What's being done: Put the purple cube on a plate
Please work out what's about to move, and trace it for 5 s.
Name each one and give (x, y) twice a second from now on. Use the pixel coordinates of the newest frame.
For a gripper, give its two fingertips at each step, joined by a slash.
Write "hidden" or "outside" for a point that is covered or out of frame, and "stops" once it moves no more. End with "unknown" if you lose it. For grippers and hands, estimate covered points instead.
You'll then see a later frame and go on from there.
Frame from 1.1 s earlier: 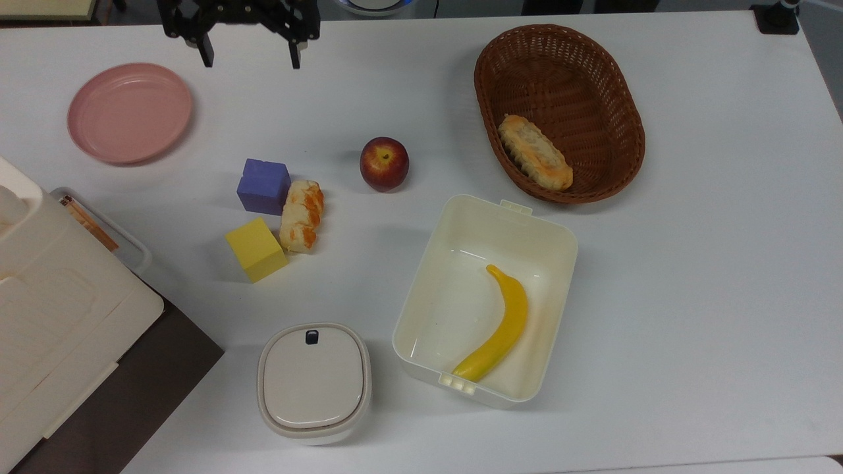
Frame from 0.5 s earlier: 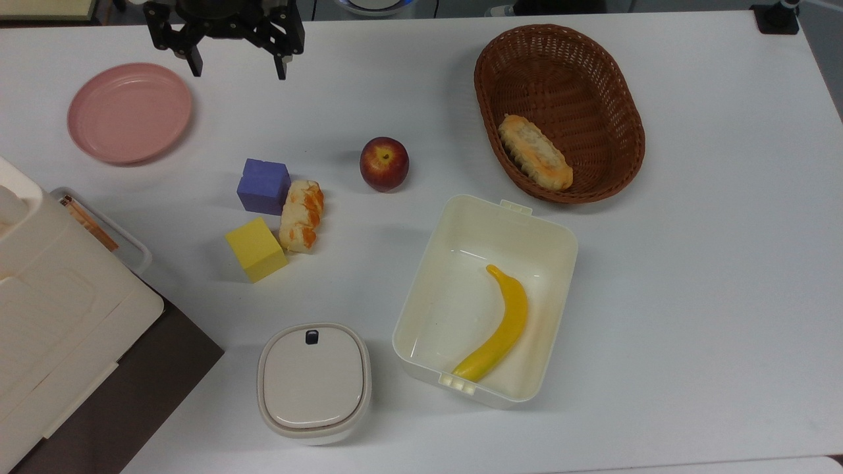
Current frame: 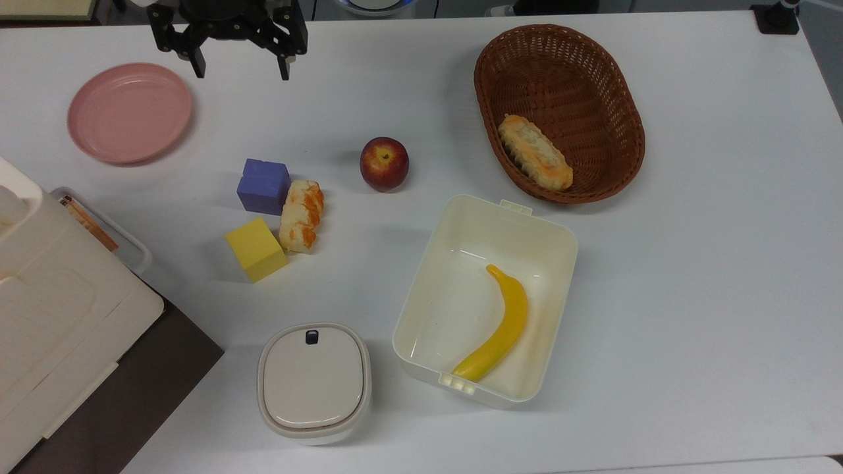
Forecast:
purple cube: (263, 187) (263, 187) (263, 187) (263, 187) (263, 187) (263, 187) (263, 187) (235, 167) (168, 127) (126, 105) (121, 104)
gripper: (206, 71)/(282, 73) (217, 74)/(292, 75) (208, 106)/(279, 107) (203, 127)/(267, 130) (220, 151)/(277, 154) (234, 160)/(289, 162) (239, 173)/(290, 176) (230, 163)/(263, 167) (153, 111)/(188, 116) (99, 82)/(140, 87) (78, 77)/(140, 83)

